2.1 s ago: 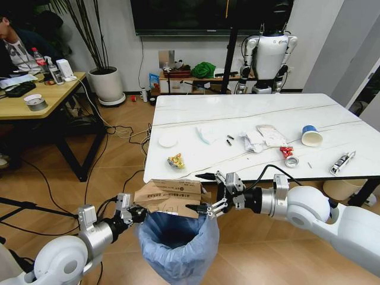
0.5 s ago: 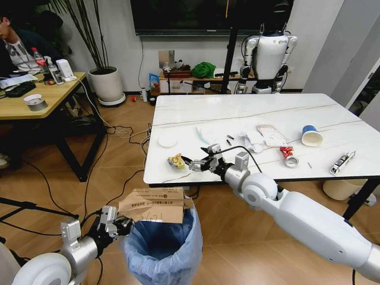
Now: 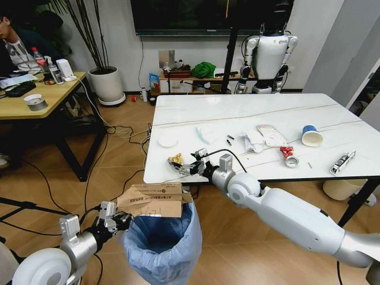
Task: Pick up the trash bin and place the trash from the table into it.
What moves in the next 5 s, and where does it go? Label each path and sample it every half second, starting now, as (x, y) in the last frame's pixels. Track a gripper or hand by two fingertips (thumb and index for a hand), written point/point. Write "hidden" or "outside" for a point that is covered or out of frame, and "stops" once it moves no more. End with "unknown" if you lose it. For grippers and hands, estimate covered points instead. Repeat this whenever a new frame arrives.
trash bin with blue liner: (162, 240) (162, 239) (161, 239) (161, 238) (161, 237) (163, 236) (165, 235) (165, 232) (165, 230) stops
brown cardboard piece: (153, 200) (152, 199) (152, 199) (152, 198) (151, 197) (153, 197) (155, 195) (157, 200) (160, 208) (162, 215) (162, 218)
crumpled yellow wrapper: (176, 161) (176, 161) (176, 162) (177, 164) (178, 148) (168, 140) (178, 156) (178, 169) (174, 179) (170, 190) (174, 201)
robot's left gripper: (141, 208)/(141, 208) (141, 207)/(141, 207) (141, 206)/(141, 206) (141, 206)/(141, 206) (140, 205)/(140, 205) (142, 203)/(142, 204) (144, 203)/(144, 203) (142, 201)/(143, 201) stops
robot's right gripper: (190, 155)/(174, 163) (184, 155)/(169, 163) (177, 159)/(168, 164) (177, 161)/(175, 162) (179, 148)/(179, 148) (169, 127)/(169, 127) (180, 157)/(180, 157) (173, 171)/(173, 171) (170, 186)/(170, 186) (168, 187)/(166, 190) (172, 182)/(161, 196)

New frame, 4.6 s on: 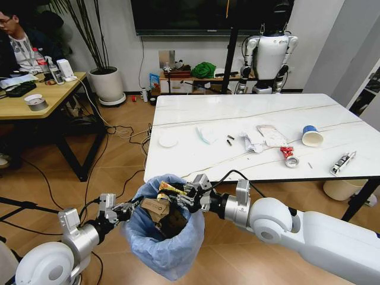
crumpled yellow wrapper: (169, 192) (176, 203) (182, 214) (179, 214) (179, 214) (179, 213) (179, 214) (180, 214) (180, 213) (180, 212) (183, 211)
round white pad: (168, 141) (168, 141) (168, 141) (168, 141) (168, 141) (168, 141) (168, 141) (168, 141) (167, 140) (165, 137) (154, 129)
robot's right gripper: (169, 187)/(165, 191) (173, 182)/(161, 197) (182, 141)/(165, 151) (190, 130)/(174, 138) (168, 139)/(154, 150) (171, 139)/(158, 150) (172, 138)/(159, 149) (170, 142)/(161, 150) (167, 144)/(164, 146) (164, 143)/(164, 143) (155, 132)/(155, 132)

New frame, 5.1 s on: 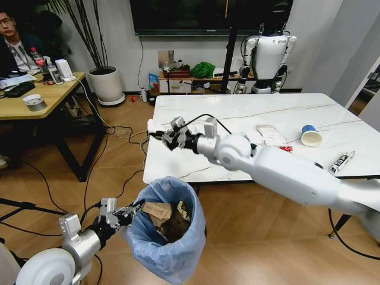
round white pad: (152, 127) (145, 171) (147, 193) (152, 228) (160, 242) (161, 243) (160, 243) (159, 243) hidden (160, 243) (162, 242)
pale blue face mask: (207, 135) (207, 135) (207, 135) (207, 135) (207, 135) (207, 135) (207, 135) (207, 135) (205, 134) (203, 127) (155, 124)
human hand on the left: outside outside outside outside outside outside outside outside (39, 56)/(45, 64) (26, 55)/(32, 64) (11, 63)/(20, 64)
robot's right gripper: (151, 135)/(151, 135) (148, 183)/(148, 183) (150, 205)/(150, 205) (150, 196)/(149, 212) (170, 125)/(157, 142) (205, 112)/(189, 119) (211, 128)/(196, 132) (208, 136)/(196, 139) (206, 137)/(202, 138) (203, 135)/(203, 135) (165, 112)/(165, 112)

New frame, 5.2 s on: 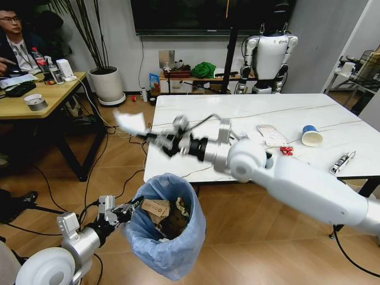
pale blue face mask: (131, 123) (134, 174) (146, 194) (152, 206) stops
crumpled white paper: (252, 141) (252, 141) (252, 141) (252, 141) (252, 141) (252, 141) (252, 141) (252, 141) (252, 141) (252, 141) (247, 129)
human hand on the left: (6, 66)/(16, 64) (16, 84)/(24, 85) (33, 67)/(37, 77) (56, 43)/(55, 53) (56, 38)/(59, 50) (57, 37)/(62, 49) (54, 48)/(54, 56) (37, 64)/(38, 71) (15, 93)/(18, 97) (12, 89)/(15, 93) (19, 75)/(22, 80)
robot's right gripper: (146, 129)/(146, 129) (148, 186)/(148, 186) (158, 199)/(157, 204) (161, 183)/(156, 202) (192, 108)/(175, 119) (251, 110)/(233, 112) (256, 130)/(239, 132) (264, 134)/(247, 135) (265, 137)/(248, 138) (257, 137)/(248, 137) (252, 135)/(251, 135)

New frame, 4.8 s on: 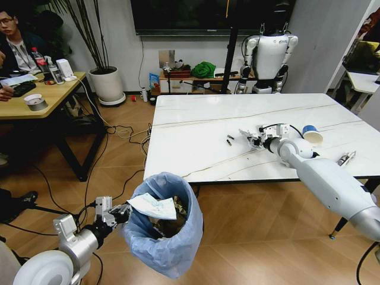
crumpled white paper: (251, 140) (242, 113) (191, 129) (154, 177) (155, 188) (157, 191) (160, 199) (160, 200) (174, 203) stops
human hand on the left: (11, 88)/(14, 91) (31, 56)/(33, 63) (22, 75)/(28, 76) (12, 86)/(19, 84) (5, 95)/(8, 91) outside outside outside outside outside outside
robot's right gripper: (254, 138)/(250, 138) (242, 112)/(242, 112) (196, 110)/(195, 110) (154, 170)/(154, 170) (157, 182)/(155, 186) (167, 179)/(157, 196) (171, 169)/(157, 192) (201, 123)/(184, 132) (235, 123)/(218, 126) (235, 136)/(218, 139) (235, 141)/(221, 142)

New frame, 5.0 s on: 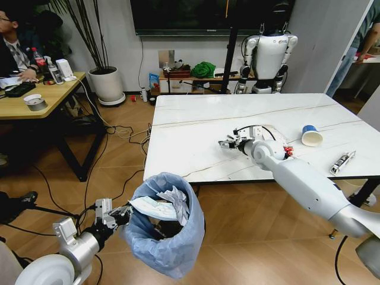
small black battery: (229, 142) (228, 142) (206, 132) (184, 122) (161, 168) hidden hidden hidden hidden hidden hidden
human hand on the left: outside (10, 88)/(13, 93) (12, 67)/(15, 74) (14, 45)/(16, 55) outside (1, 51)/(6, 54) (9, 46)/(16, 40) (13, 46)/(20, 42) outside outside outside
robot's right gripper: (235, 141)/(221, 142) (232, 144)/(226, 144) (228, 145)/(228, 145) (196, 122)/(196, 122) (161, 176)/(161, 176) (166, 189)/(163, 195) (177, 148)/(166, 162) (222, 114)/(207, 119) (239, 128)/(224, 132) (241, 133)/(226, 137) (237, 137)/(230, 139)

